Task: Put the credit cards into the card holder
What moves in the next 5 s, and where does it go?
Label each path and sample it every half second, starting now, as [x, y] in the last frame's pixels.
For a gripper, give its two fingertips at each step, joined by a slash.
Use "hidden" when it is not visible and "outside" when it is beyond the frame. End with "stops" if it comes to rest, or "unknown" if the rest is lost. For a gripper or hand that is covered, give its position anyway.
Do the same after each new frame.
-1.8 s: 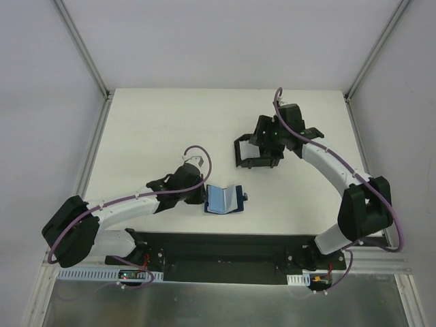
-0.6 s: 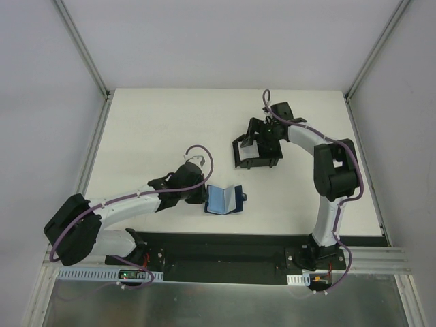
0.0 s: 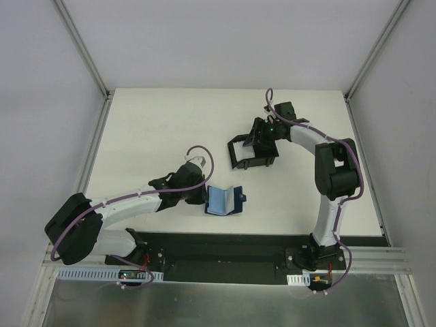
black tray with white card stack: [253, 151] [251, 151] [249, 151] [247, 152] stops
black credit card: hidden hidden [250, 149] [248, 149] [247, 148] [251, 144] [249, 146] [237, 169] [226, 192] [230, 204] [226, 204]
robot's right gripper: [244, 145]/[254, 148] [249, 147]/[252, 148] [249, 147]/[252, 148] [248, 147]/[251, 148] [245, 147]/[247, 147] [250, 142]/[250, 142] [252, 136]/[252, 136] [230, 184]/[230, 184] [225, 189]/[225, 189] [230, 200]/[230, 200] [226, 200]/[226, 200]

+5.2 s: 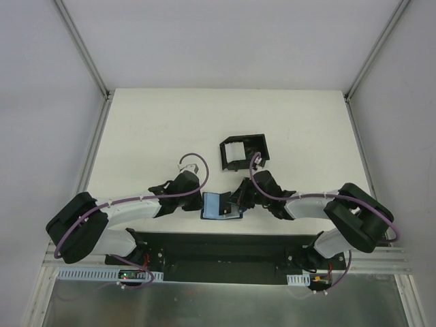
black credit card: [225, 204] [224, 203] [225, 203] [222, 202] [220, 203] [219, 203] [213, 202] [211, 203] [210, 203] [209, 202] hidden
robot's right gripper: [227, 200]/[227, 200] [225, 200]/[225, 200] [225, 200]/[225, 200] [224, 200]/[224, 200] [220, 200]/[221, 201] [220, 200]/[227, 202] [213, 200]/[220, 201] [210, 202]/[217, 203] [215, 198]/[223, 199] [228, 203]/[229, 203] [228, 203]/[228, 203]

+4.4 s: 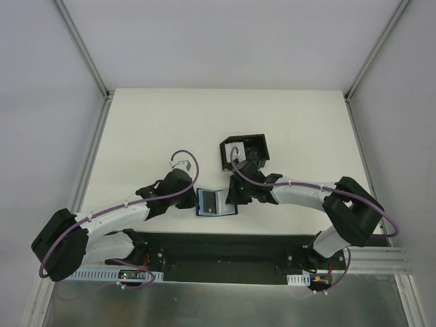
black credit card: [209, 202] hidden hidden hidden hidden [208, 204] [209, 204] [210, 204] [211, 204] [216, 203] [218, 203]
robot's left gripper: [198, 201]/[199, 201] [204, 197]/[205, 197] [209, 197]/[210, 197] [200, 201]/[200, 201] [198, 204]/[198, 204] stops
robot's right gripper: [227, 202]/[228, 202] [228, 203]/[228, 203] [227, 203]/[227, 203] [227, 199]/[229, 199] [223, 197]/[225, 197] [211, 198]/[215, 198] [202, 202]/[211, 200] [201, 204]/[212, 201] [203, 204]/[214, 200] [210, 202]/[219, 199] [211, 199]/[219, 197]

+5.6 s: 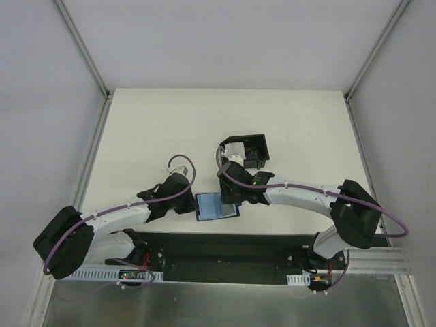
black tray with white card stack: [244, 153] [244, 153] [244, 153] [244, 153] [244, 153] [244, 153] [242, 153] [238, 153] stops
black credit card: hidden hidden hidden hidden hidden hidden hidden [242, 151] [245, 149] [240, 155] [223, 189]
robot's right gripper: [222, 198]/[228, 197] [231, 199]/[236, 199] [234, 184]/[242, 184] [241, 141]/[256, 143] [235, 147]/[249, 149] [231, 149]/[245, 153] [234, 149]/[243, 151] [238, 148]/[240, 149] [244, 145]/[244, 145] [251, 135]/[251, 135] [223, 188]/[223, 188]

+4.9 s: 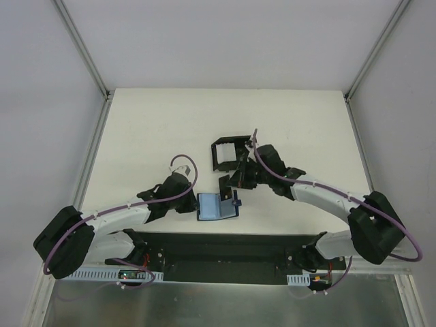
black credit card: [225, 187] [215, 197] [215, 198] [221, 198] [224, 200] [222, 203] [220, 203] stops
robot's right gripper: [227, 183]/[227, 183] [216, 194]/[216, 194] [217, 194]/[217, 194] [221, 195]/[221, 195] [225, 196]/[225, 196] [223, 199]/[223, 199] [221, 200]/[221, 200] [222, 198]/[222, 198] [220, 198]/[220, 198] stops

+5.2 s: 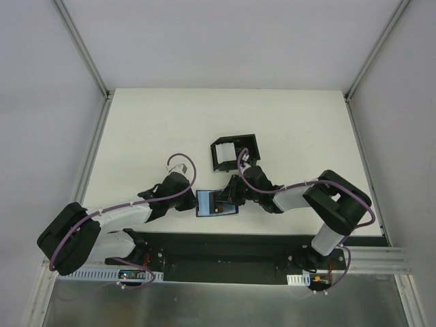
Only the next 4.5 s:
black credit card: [217, 202] [217, 202] [210, 203] [208, 203] [207, 203] [207, 203] [206, 203] [207, 203] [208, 202] [210, 201]
robot's right gripper: [216, 199]/[218, 200] [216, 199]/[221, 200] [209, 200]/[215, 201] [205, 201]/[211, 202] [207, 199]/[214, 200] [207, 201]/[214, 201] [223, 200]/[230, 200] [231, 200]/[237, 200] [232, 200]/[237, 200] [223, 198]/[227, 197]

